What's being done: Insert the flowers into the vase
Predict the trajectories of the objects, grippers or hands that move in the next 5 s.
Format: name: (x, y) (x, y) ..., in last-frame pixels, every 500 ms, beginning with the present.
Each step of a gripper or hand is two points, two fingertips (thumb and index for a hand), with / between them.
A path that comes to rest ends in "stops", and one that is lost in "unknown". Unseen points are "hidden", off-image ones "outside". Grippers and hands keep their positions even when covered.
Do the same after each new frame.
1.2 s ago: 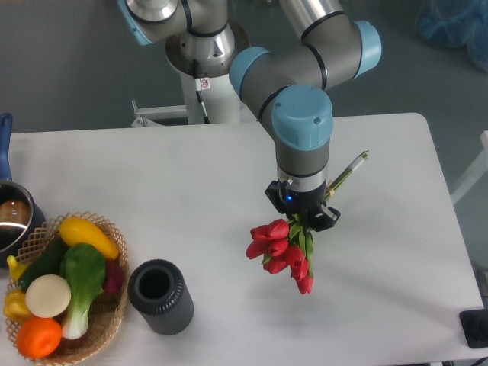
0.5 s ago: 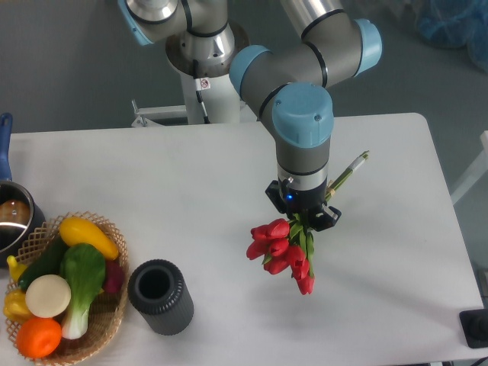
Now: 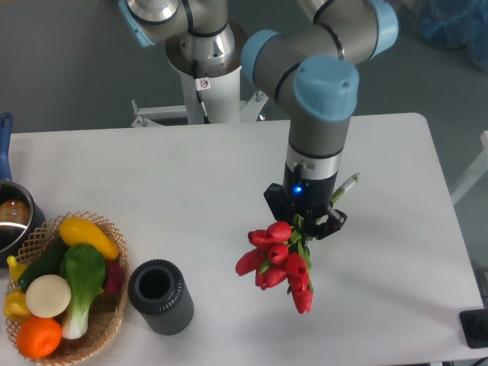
red tulip bouquet: (290, 249) (261, 276) (223, 275) (197, 255) (163, 232) (120, 217) (92, 237) (89, 256) (97, 272) (104, 277) (114, 280)
gripper: (298, 241)/(298, 241) (272, 273)/(272, 273) (236, 273)/(236, 273) (212, 262)/(212, 262) (181, 240)/(181, 240) (132, 228)/(132, 228) (105, 241)/(105, 241) (101, 263)/(101, 263) (107, 277)/(107, 277) (115, 283)/(115, 283) (122, 280)/(122, 280)

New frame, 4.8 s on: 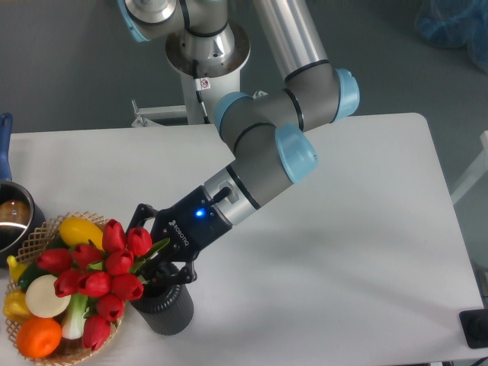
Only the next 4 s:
red tulip bouquet: (109, 279) (125, 283) (136, 281) (147, 275) (159, 270) (170, 265) (170, 265) (171, 261) (172, 250)
dark ribbed vase: (161, 297) (165, 293) (169, 288) (172, 287) (175, 285) (178, 284) (178, 284) (178, 281) (178, 271)
human hand: outside outside outside outside outside outside outside (161, 349)/(191, 334) (160, 290)/(210, 278)
gripper: (118, 278)/(118, 278) (135, 283)/(134, 281) (145, 284)/(139, 275) (176, 273)/(161, 253) (214, 263)/(180, 227) (248, 253)/(210, 218) (323, 225)/(276, 202) (361, 204)/(315, 189) (346, 190)/(306, 172)

